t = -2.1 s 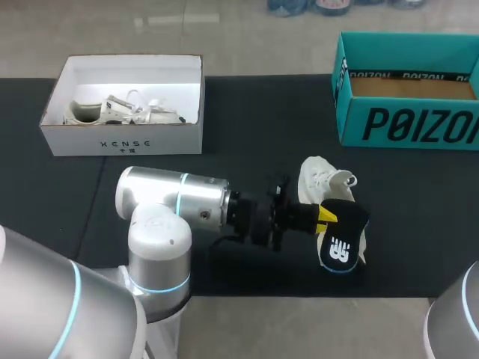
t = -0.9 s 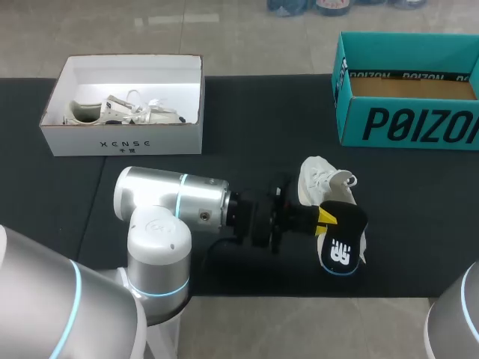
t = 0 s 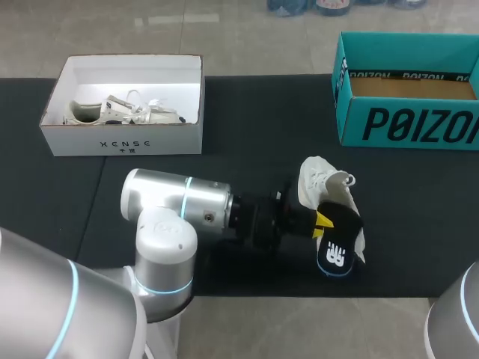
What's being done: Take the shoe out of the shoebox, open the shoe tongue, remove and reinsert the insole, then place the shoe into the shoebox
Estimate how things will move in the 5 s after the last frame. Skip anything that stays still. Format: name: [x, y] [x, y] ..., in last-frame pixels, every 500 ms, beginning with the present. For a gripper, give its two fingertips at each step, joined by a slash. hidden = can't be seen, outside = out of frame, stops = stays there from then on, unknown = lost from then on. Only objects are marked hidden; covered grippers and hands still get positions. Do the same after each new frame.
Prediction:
black insole with white logo: [338, 236] [336, 221] [336, 215] [336, 217] [336, 214] [336, 211] [335, 205] [335, 206] [334, 204] stops
robot's left gripper: [333, 228]/[332, 230] [332, 216]/[331, 217] [331, 206]/[329, 215] [333, 202]/[327, 227] [336, 220]/[336, 221] [336, 220]/[336, 221] [333, 210]/[333, 211] [334, 210]/[331, 220] [336, 219]/[336, 220] [332, 208]/[331, 210] [341, 198]/[333, 219]

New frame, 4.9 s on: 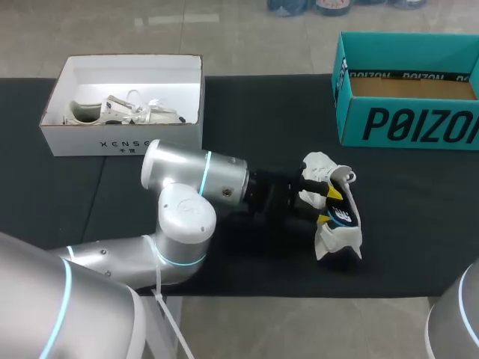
robot's left gripper: [341, 201]/[335, 216] [339, 208]/[333, 223] [338, 218]/[338, 218] [335, 213]/[334, 213] [340, 201]/[331, 219] [325, 200]/[299, 226] [320, 203]/[286, 215] [329, 208]/[289, 215] [338, 218]/[302, 223] [327, 220]/[321, 220] [330, 222]/[330, 222]

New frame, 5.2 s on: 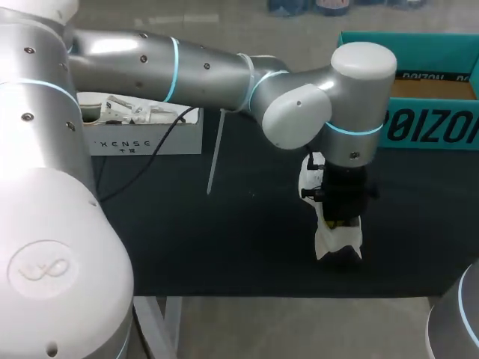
robot's left gripper: [333, 227]/[333, 227] [344, 229]/[344, 229] [340, 231]/[340, 231] [340, 231]/[340, 231] [335, 213]/[335, 213] [338, 202]/[338, 202] [346, 208]/[324, 209] [357, 203]/[319, 205] [352, 188]/[314, 192] [336, 186]/[327, 187] [328, 198]/[328, 198]

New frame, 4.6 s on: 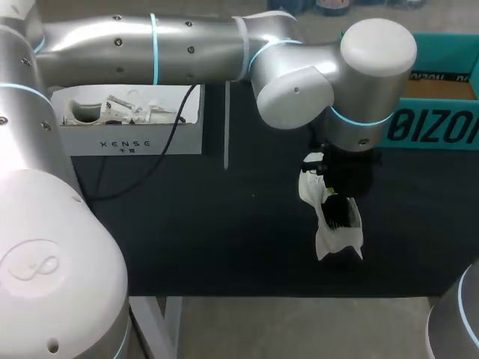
robot's left gripper: [334, 189]/[332, 189] [322, 204]/[322, 204] [326, 211]/[307, 221] [332, 209]/[304, 229] [311, 233]/[301, 266] [299, 229]/[311, 263] [319, 228]/[326, 263] [339, 225]/[348, 258] [338, 225]/[348, 257] [342, 228]/[350, 260] [341, 229]/[349, 260]

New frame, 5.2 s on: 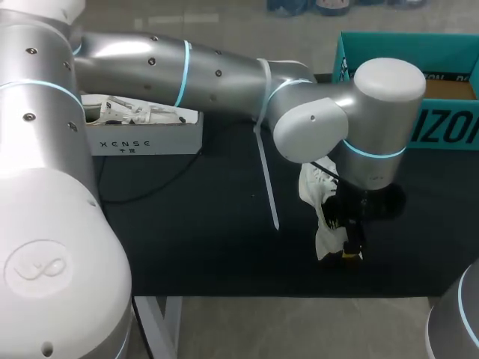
black insole with white logo: [332, 205] [332, 204] [332, 203] hidden hidden hidden hidden hidden [228, 158] [161, 121] [149, 90]
white and black sneaker: [332, 209] [332, 208] [331, 207] [326, 204] [311, 202] [289, 200] [288, 200] [279, 194] [233, 161] [167, 122] [156, 91]
robot's left gripper: [342, 233]/[348, 256] [344, 241]/[347, 253] [345, 247]/[346, 251] [336, 246]/[336, 249] [289, 238]/[287, 240] [254, 229]/[252, 231] [254, 229]/[252, 231] [244, 219]/[241, 220] [176, 175]/[172, 176] [106, 130]/[102, 131] [93, 103]/[89, 104]

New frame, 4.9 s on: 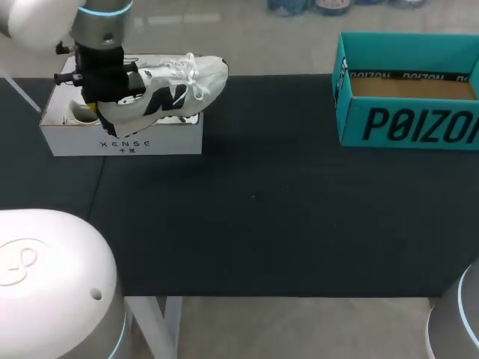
black insole with white logo: [153, 91] [132, 84] [123, 80] [123, 79] [114, 66] [104, 54] [105, 55] [109, 60] [115, 66] hidden hidden
white and black sneaker: [160, 93] [140, 86] [132, 83] [131, 82] [121, 68] [110, 56] [109, 57] [113, 61] [118, 67] [125, 75] [132, 86]
robot's left gripper: [98, 107]/[94, 108] [64, 87]/[60, 88] [66, 85]/[62, 86] [66, 85]/[62, 86] [54, 62]/[49, 61] [40, 42]/[36, 42] [49, 47]/[45, 47] [52, 49]/[48, 48] [61, 60]/[57, 60] [69, 68]/[66, 68] [78, 80]/[75, 80]

